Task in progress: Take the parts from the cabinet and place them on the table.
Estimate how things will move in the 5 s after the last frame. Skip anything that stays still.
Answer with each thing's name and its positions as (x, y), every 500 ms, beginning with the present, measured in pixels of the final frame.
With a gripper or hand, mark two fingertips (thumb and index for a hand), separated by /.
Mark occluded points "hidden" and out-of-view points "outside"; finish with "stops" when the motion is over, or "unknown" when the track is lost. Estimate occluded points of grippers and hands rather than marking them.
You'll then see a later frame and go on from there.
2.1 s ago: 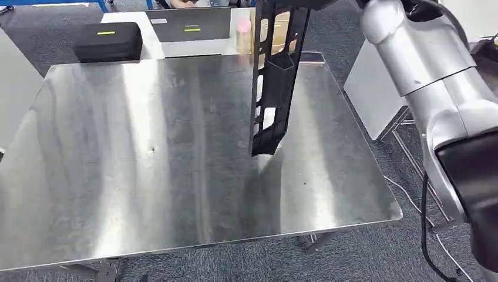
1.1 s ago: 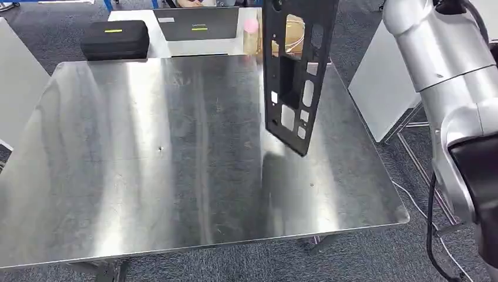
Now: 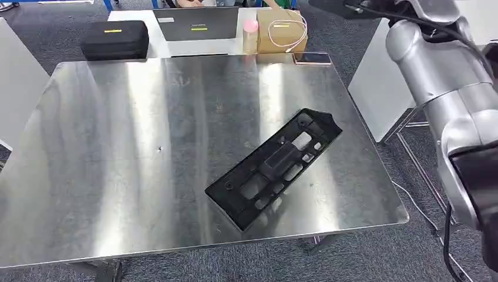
black plastic license plate bracket: (274, 167) (274, 168) (273, 168) (280, 172) (280, 171) (277, 162) (273, 148) (275, 135) (278, 122) (277, 111) (275, 99)
left gripper: (102, 261)/(116, 261) (101, 263)/(115, 263) (100, 265)/(114, 265) (102, 264)/(117, 264) (108, 264)/(122, 264) (108, 264)/(122, 264) (110, 263)/(124, 263) (111, 259)/(124, 260) (111, 254)/(124, 255) (112, 250)/(125, 252) (114, 247)/(126, 248)
right gripper: (310, 2)/(315, 5) (321, 2)/(324, 9) (406, 0)/(412, 6) (448, 69)/(468, 55) (473, 150)/(491, 141) (453, 190)/(479, 185) (430, 219)/(464, 216) (420, 244)/(443, 243) outside outside outside
left hand of person in denim jacket: outside outside outside outside outside outside (101, 9)/(101, 14) (92, 7)/(92, 13) (74, 23)/(76, 30) (55, 50)/(61, 58) (36, 78)/(45, 87)

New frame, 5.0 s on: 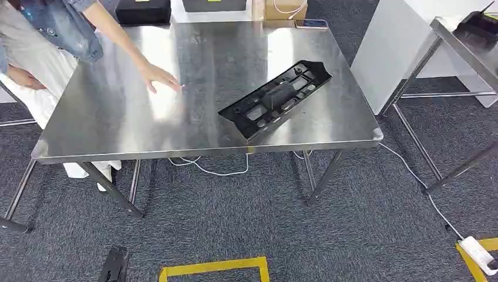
black plastic license plate bracket: (275, 99) (218, 89) (142, 83) hidden hidden hidden hidden hidden hidden hidden hidden
left gripper: (114, 247)/(126, 248) (121, 246)/(133, 248) (124, 242)/(137, 244) (124, 242)/(135, 243) (127, 240)/(138, 242) (128, 237)/(139, 240) stops
right hand of person in denim jacket: (155, 92)/(179, 91) (140, 93)/(157, 87) (64, 77)/(79, 72) outside outside outside outside outside outside outside outside

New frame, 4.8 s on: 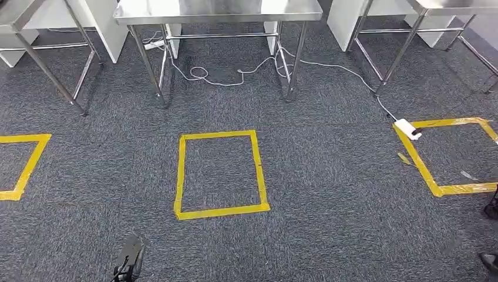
left gripper: (131, 236)/(142, 238) (131, 235)/(142, 238) (132, 234)/(142, 237) (135, 234)/(146, 237) (137, 234)/(148, 237) (140, 237)/(151, 239) (142, 238)/(153, 242) (142, 238)/(153, 241) stops
seated person's hand with wristwatch: outside outside outside outside (490, 189)/(492, 196) (439, 148)/(440, 154) (395, 125)/(395, 130) (349, 101)/(351, 106) (314, 90)/(315, 96) (273, 81)/(277, 86) (232, 81)/(236, 84)

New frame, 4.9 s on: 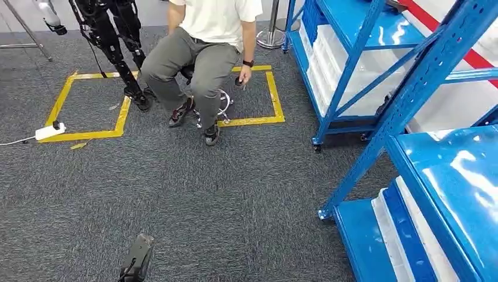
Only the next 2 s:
black plastic license plate bracket: hidden (489, 243) (466, 226) (443, 209) (420, 192)
seated person's hand with wristwatch: (240, 80)/(244, 84) (199, 82)/(204, 86) (155, 97)/(161, 100) (112, 111)/(118, 115) (68, 126)/(75, 130)

